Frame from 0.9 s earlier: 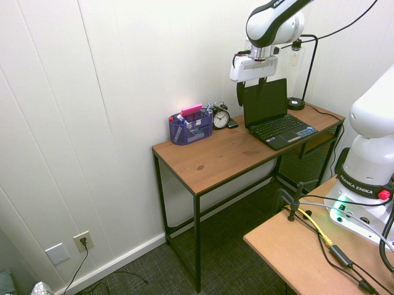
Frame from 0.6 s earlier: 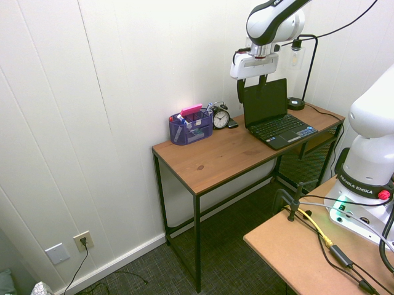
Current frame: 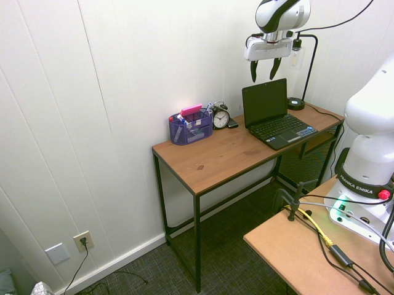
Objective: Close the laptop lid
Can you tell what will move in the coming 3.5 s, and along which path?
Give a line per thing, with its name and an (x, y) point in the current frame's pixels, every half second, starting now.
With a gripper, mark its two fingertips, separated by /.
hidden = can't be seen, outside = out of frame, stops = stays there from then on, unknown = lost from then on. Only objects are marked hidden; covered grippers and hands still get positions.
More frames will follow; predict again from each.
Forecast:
black laptop: (275, 116) (275, 116) (275, 116) (275, 116) (276, 116) (277, 118) (279, 124) (282, 129)
robot gripper: (254, 82)/(271, 79) (254, 78)/(271, 76) (254, 79)/(268, 79) (257, 84)/(267, 84) (261, 88)/(266, 88) (266, 94)/(268, 94) (273, 104)/(274, 104) (280, 114)/(281, 114)

